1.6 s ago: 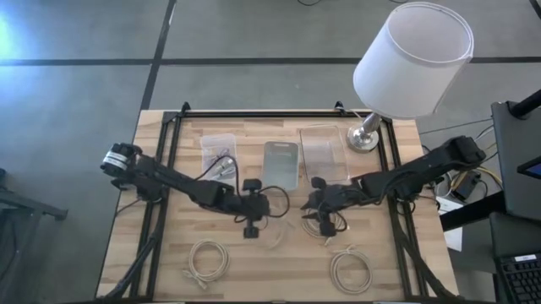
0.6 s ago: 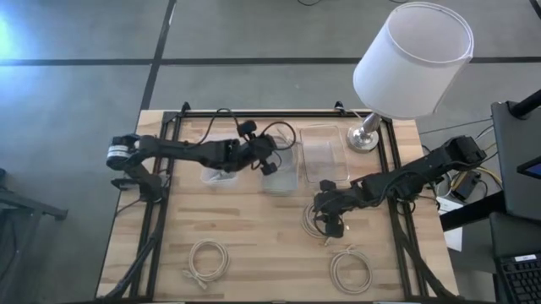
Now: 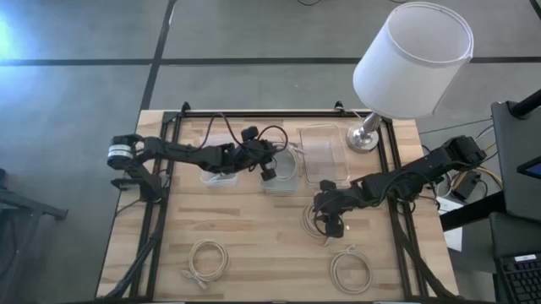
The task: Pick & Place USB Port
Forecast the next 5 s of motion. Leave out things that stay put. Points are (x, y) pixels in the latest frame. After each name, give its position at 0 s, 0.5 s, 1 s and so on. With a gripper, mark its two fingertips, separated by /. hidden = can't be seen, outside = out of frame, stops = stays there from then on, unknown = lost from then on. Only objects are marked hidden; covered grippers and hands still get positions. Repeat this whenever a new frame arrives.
coiled white cable: (322, 220) (322, 220) (322, 220) (322, 220) (322, 220) (322, 220) (322, 220) (323, 220) (319, 220) (306, 223) (289, 199)
robot's left gripper: (276, 147)/(276, 148) (277, 149)/(277, 150) (276, 148)/(279, 154) (282, 147)/(284, 153) (276, 161)/(278, 169) (268, 163)/(269, 172) (266, 165)/(267, 173) (266, 165)/(267, 173) stops
robot's right gripper: (314, 219)/(313, 212) (314, 219)/(313, 212) (314, 219)/(313, 212) (311, 218)/(310, 212) (310, 220)/(310, 214) (316, 230)/(315, 224) (318, 233)/(318, 227) (318, 236)/(319, 231) (318, 235)/(318, 233) (309, 244)/(308, 242) (299, 219)/(299, 217)

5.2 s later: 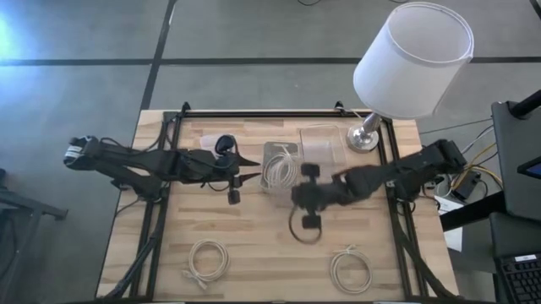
coiled white cable: (284, 183) (285, 168) (284, 164) (282, 168) stops
robot's right gripper: (293, 198)/(293, 196) (291, 176)/(291, 174) (286, 184)/(286, 182) (284, 186)/(284, 184) (283, 188)/(282, 181) (298, 189)/(298, 181) (324, 208)/(325, 200) (353, 243)/(354, 235) (352, 259)/(354, 252) stops

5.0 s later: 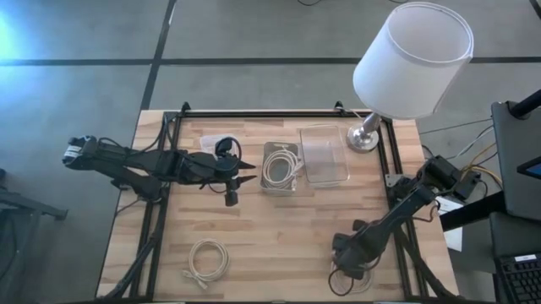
coiled white cable: (351, 271) (341, 236) (332, 200) (322, 165) (327, 157) (329, 157) (329, 159) (326, 161) stops
robot's left gripper: (255, 166)/(256, 174) (255, 166)/(256, 174) (255, 166)/(256, 174) (255, 167)/(256, 175) (255, 167)/(256, 175) (256, 166)/(257, 175) (256, 166)/(257, 175) (255, 168)/(257, 176) (250, 196)/(249, 204) (231, 226)/(229, 232) (219, 227)/(218, 235)
robot's right gripper: (354, 257)/(355, 253) (335, 259)/(334, 257) (318, 200)/(319, 197) (322, 151)/(323, 149) (330, 148)/(331, 146) (327, 146)/(328, 144) (328, 148)/(330, 143) (324, 150)/(327, 143) (309, 168)/(310, 163) (303, 178)/(303, 172) (295, 183)/(295, 175)

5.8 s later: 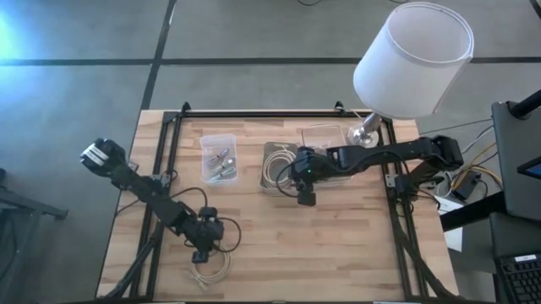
coiled white cable: (209, 263) (224, 252) (238, 242) (248, 229) (253, 219) (256, 213) (257, 210) (257, 208) (258, 206) (261, 203) (270, 198)
robot's left gripper: (218, 240)/(217, 248) (218, 242)/(217, 250) (237, 227)/(237, 229) (248, 207)/(248, 209) (247, 199)/(248, 202) (251, 196)/(252, 199) (251, 191)/(252, 194) (250, 189)/(251, 192) (253, 189)/(254, 191) (257, 192)/(257, 195) (258, 195)/(260, 201)
robot's right gripper: (290, 185)/(291, 177) (291, 188)/(291, 180) (279, 203)/(278, 196) (270, 208)/(271, 201) (268, 207)/(268, 200) (267, 207)/(268, 200) (265, 206)/(266, 199) (265, 206)/(266, 199) (265, 206)/(266, 200) (268, 205)/(268, 202) (279, 200)/(279, 199)

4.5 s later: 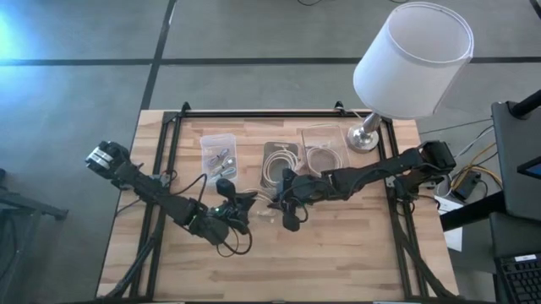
coiled white cable: (261, 203) (270, 198) (297, 174) (317, 160) (328, 154) (326, 159) stops
robot's left gripper: (257, 192)/(257, 195) (258, 195)/(260, 201) (257, 194)/(260, 202) (257, 194)/(260, 202) (257, 194)/(260, 202) (257, 194)/(260, 202) (257, 194)/(260, 202) (257, 194)/(260, 202) (258, 196)/(260, 200) (240, 191)/(240, 191) (222, 187)/(222, 187)
robot's right gripper: (268, 205)/(268, 202) (279, 200)/(279, 199) (304, 180)/(304, 180) (335, 151)/(335, 150) (333, 156)/(335, 154) (332, 156)/(336, 152) (320, 170)/(322, 168) (319, 169)/(320, 166) (317, 170)/(317, 169) (323, 191)/(323, 191) (337, 193)/(337, 193)

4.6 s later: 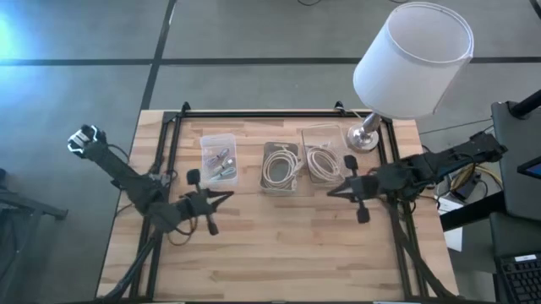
robot's left gripper: (235, 191)/(235, 191) (221, 188)/(221, 188) (216, 186)/(216, 186) (219, 175)/(219, 175) (215, 174)/(215, 174) stops
robot's right gripper: (327, 194)/(327, 194) (339, 193)/(339, 193) (342, 184)/(342, 184) (345, 177)/(345, 177) (348, 175)/(348, 175) (344, 177)/(344, 177) (342, 175)/(342, 175) stops

